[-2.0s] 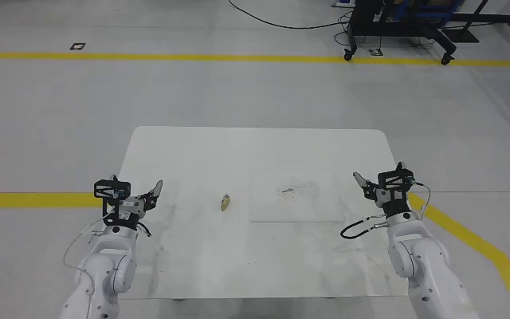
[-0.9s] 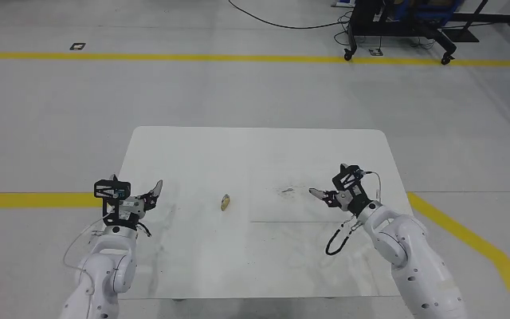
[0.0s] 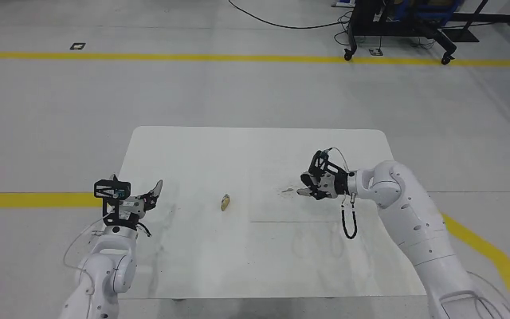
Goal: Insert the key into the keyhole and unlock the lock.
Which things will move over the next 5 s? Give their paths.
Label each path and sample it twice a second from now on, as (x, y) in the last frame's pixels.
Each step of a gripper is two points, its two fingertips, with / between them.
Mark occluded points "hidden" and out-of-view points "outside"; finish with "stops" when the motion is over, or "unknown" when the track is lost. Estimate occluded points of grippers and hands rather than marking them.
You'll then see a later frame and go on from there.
small silver key: (288, 191) (288, 191) (289, 192) (289, 194) (288, 195) (282, 194) (275, 194) (270, 195) (265, 202) (251, 214) (249, 214)
robot's left gripper: (114, 178)/(166, 183) (114, 178)/(166, 183) (114, 178)/(166, 183) (114, 178)/(166, 183) (114, 178)/(166, 183) (114, 178)/(166, 184) (150, 170)/(187, 180) (223, 190)/(207, 185) (227, 194)/(223, 196) (236, 209)/(234, 219) (245, 215)/(246, 219)
robot's right gripper: (297, 195)/(303, 178) (287, 198)/(294, 182) (285, 196)/(288, 189) (289, 194)/(289, 193) (284, 196)/(284, 196) (279, 194)/(279, 194) (269, 195)/(269, 194) (273, 193)/(273, 192) (263, 205)/(263, 205) (252, 213)/(252, 212) (250, 211)/(250, 211)

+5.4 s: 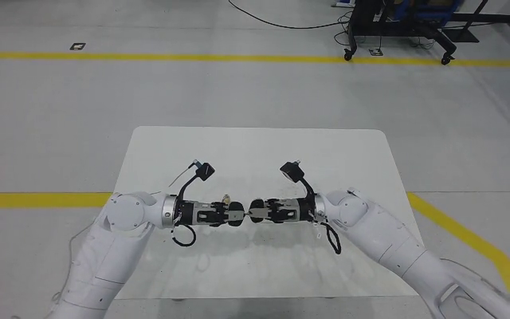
small silver key: (248, 214) (245, 205) (243, 201) (244, 204) (246, 204) (279, 185) (289, 178) stops
brass padlock: (226, 203) hidden hidden hidden hidden (226, 203) (226, 203) (226, 203) (226, 203) (226, 203) (232, 180)
robot's left gripper: (245, 216)/(245, 216) (237, 205)/(237, 205) (241, 204)/(241, 204) (241, 204)/(241, 204) (242, 203)/(242, 203) (220, 180)/(225, 191) (202, 178)/(233, 207) (210, 188)/(231, 211) (223, 195)/(230, 203) (225, 199)/(226, 200) (235, 179)/(235, 180)
robot's right gripper: (248, 212)/(248, 212) (253, 218)/(247, 206) (261, 209)/(252, 194) (248, 202)/(248, 201) (249, 202)/(249, 202) (278, 184)/(278, 184) (294, 178)/(294, 178) stops

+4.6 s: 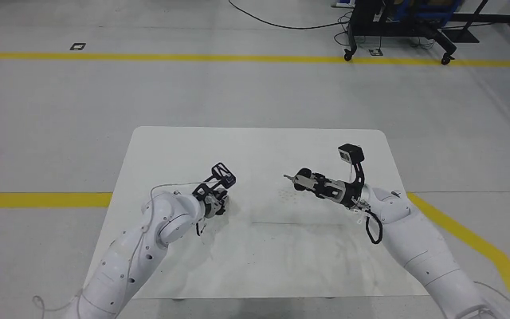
small silver key: (290, 178) (290, 178) (271, 175) (254, 173) (245, 175) (245, 175) (242, 175) (243, 171) stops
brass padlock: (226, 203) (233, 175) (237, 187) (240, 195) (235, 183) (230, 171) (232, 167) (232, 161) stops
robot's left gripper: (225, 199)/(226, 200) (231, 171)/(232, 172) (236, 169)/(236, 169) (247, 185)/(247, 185) (243, 180)/(243, 180) (234, 163)/(234, 162) (237, 162)/(237, 162) (235, 154)/(235, 154) stops
robot's right gripper: (294, 178)/(294, 178) (294, 178)/(294, 178) (283, 179)/(283, 178) (256, 174)/(256, 174) (245, 177)/(245, 177) (247, 174)/(246, 174) (243, 175)/(243, 175) (247, 172)/(247, 172) (246, 171)/(246, 171) (246, 171)/(246, 171) (248, 166)/(248, 166)

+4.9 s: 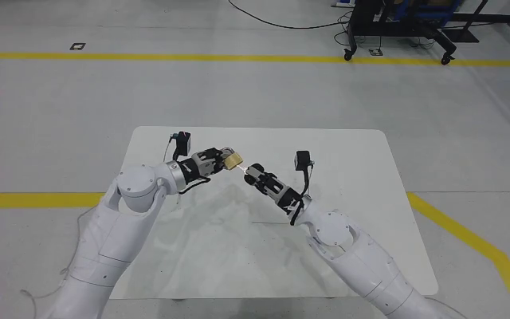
robot's left gripper: (234, 153)/(234, 152) (238, 151)/(238, 151) (239, 150)/(239, 149) (241, 149)/(241, 149) (242, 152)/(242, 152) (241, 153)/(241, 153) (242, 157)/(241, 157) (248, 162)/(248, 162) (247, 161)/(247, 160) (244, 156)/(244, 156) (245, 156)/(245, 156)
robot's right gripper: (247, 168)/(247, 168) (250, 162)/(250, 162) (251, 162)/(251, 162) (251, 162)/(251, 162) (251, 159)/(253, 161) (254, 157)/(263, 167) (298, 147)/(287, 156) (260, 161)/(260, 161) (247, 162)/(247, 163) (243, 171)/(241, 175) (242, 168)/(231, 187)

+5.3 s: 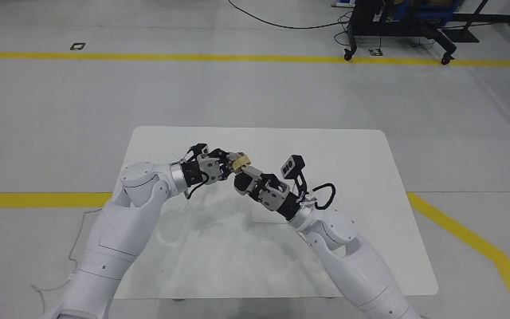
small silver key: (244, 166) (244, 165) (245, 164) (248, 163) (250, 161) (254, 162) (258, 166) (264, 183) (267, 203) (263, 201) (261, 203)
brass padlock: (240, 162) (240, 160) (241, 158) (241, 155) (242, 153) (245, 154) (250, 157) (261, 174) (265, 193) stops
robot's left gripper: (246, 157)/(246, 156) (246, 157)/(246, 157) (245, 151)/(245, 151) (243, 145)/(243, 145) (241, 142)/(241, 142) (240, 142)/(240, 142) (247, 149)/(247, 148) (258, 165)/(259, 165) (264, 185)/(265, 185) (253, 190)/(282, 185) (229, 147)/(256, 148)
robot's right gripper: (244, 164)/(235, 179) (242, 168)/(242, 169) (245, 165)/(245, 166) (251, 161)/(250, 161) (254, 160)/(254, 161) (267, 149)/(251, 169) (311, 146)/(287, 163) stops

